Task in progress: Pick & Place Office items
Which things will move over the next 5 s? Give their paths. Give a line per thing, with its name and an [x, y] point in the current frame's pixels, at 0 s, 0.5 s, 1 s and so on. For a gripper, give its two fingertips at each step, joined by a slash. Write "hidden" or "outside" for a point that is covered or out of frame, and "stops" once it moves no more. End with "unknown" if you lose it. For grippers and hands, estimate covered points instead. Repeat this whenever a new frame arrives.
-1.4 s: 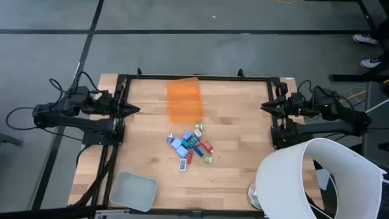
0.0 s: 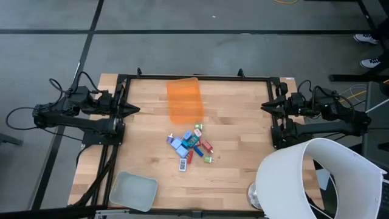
robot's left gripper: [141, 110]/[141, 110] [141, 110]/[141, 110] [141, 110]/[141, 110] [139, 99]/[139, 99] [136, 85]/[136, 86] [129, 71]/[129, 72] [130, 73]/[131, 73] [138, 76]/[138, 76] [165, 93]/[168, 96] [175, 104]/[176, 111] [180, 116]/[180, 123]
robot's right gripper: [261, 108]/[260, 106] [261, 108]/[260, 106] [261, 108]/[260, 106] [261, 108]/[260, 106] [261, 108]/[260, 106] [261, 108]/[260, 106] [266, 101]/[266, 98] [277, 76]/[277, 74] [259, 64]/[259, 62] [252, 52]/[255, 49] [252, 52]/[256, 48]

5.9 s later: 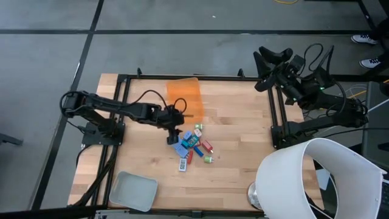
robot's left gripper: [182, 124]/[184, 130] [187, 120]/[192, 123] [198, 118]/[201, 120] [185, 127]/[190, 132] [189, 132]/[194, 138] [183, 131]/[189, 137] [183, 132]/[190, 138] [186, 133]/[193, 139] [185, 139]/[189, 143] [186, 139]/[189, 142] [196, 135]/[198, 138]
robot's right gripper: [254, 52]/[259, 46] [250, 56]/[255, 50] [247, 60]/[251, 53] [246, 60]/[251, 54] [245, 63]/[249, 56] stops

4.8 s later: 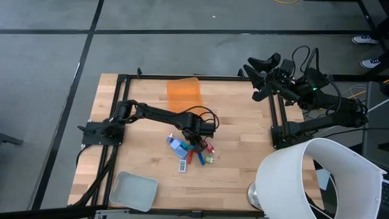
light blue charger block: hidden hidden hidden [188, 83] [185, 92] [193, 99] stops
robot's left gripper: [192, 138]/[194, 141] [203, 112]/[206, 116] [213, 74]/[216, 77] [195, 83]/[198, 85] [186, 97]/[189, 99] [187, 100]/[191, 104] [171, 117]/[172, 125] [169, 127]/[167, 136] [173, 130]/[172, 140] [170, 135]/[168, 145] [171, 134]/[170, 145]

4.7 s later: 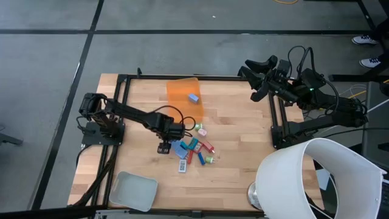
robot's left gripper: [171, 134]/[169, 145] [171, 136]/[169, 147] [169, 138]/[169, 145] [171, 133]/[172, 138] [182, 100]/[185, 104] [188, 100]/[192, 104] [200, 75]/[202, 79] [163, 70]/[163, 76] [149, 86]/[150, 95] [148, 93]/[149, 102] [148, 94]/[149, 103]
robot's right gripper: [241, 67]/[244, 61] [241, 67]/[244, 61] [241, 67]/[244, 61] [241, 67]/[244, 60] [241, 66]/[244, 60] [242, 64]/[246, 58] [237, 67]/[240, 62] [201, 92]/[204, 87] [201, 109]/[206, 104] [209, 140]/[213, 135] [206, 147]/[211, 142]

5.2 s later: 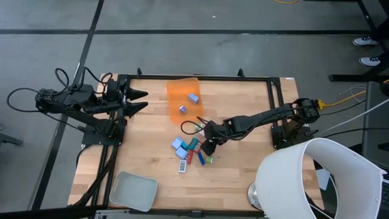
red charger block: hidden hidden hidden hidden hidden [197, 130] [191, 115] [186, 100] [183, 93] stops
robot's right gripper: [205, 147]/[212, 141] [206, 150]/[212, 144] [208, 152]/[215, 147] [207, 149]/[213, 145] [205, 146]/[208, 144] [195, 131]/[198, 130] [191, 105]/[194, 104] [186, 100]/[189, 99] [180, 97]/[183, 95] [179, 98]/[185, 94] [173, 104]/[180, 101]

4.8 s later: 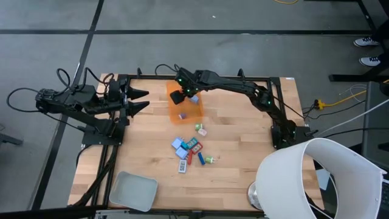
robot's left gripper: [149, 93]/[150, 102] [152, 98]/[154, 107] [154, 99]/[156, 109] [160, 107]/[161, 117] [161, 107]/[162, 116] [161, 106]/[163, 115] [161, 105]/[163, 114] [160, 102]/[163, 110] stops
robot's right gripper: [177, 99]/[185, 95] [163, 115]/[167, 111] [187, 131]/[192, 124] [200, 155]/[206, 149] [199, 165]/[203, 161] [190, 137]/[194, 131] [217, 107]/[217, 103] [213, 143]/[215, 139] [209, 156]/[210, 151] [211, 161]/[213, 153] [209, 166]/[212, 158]

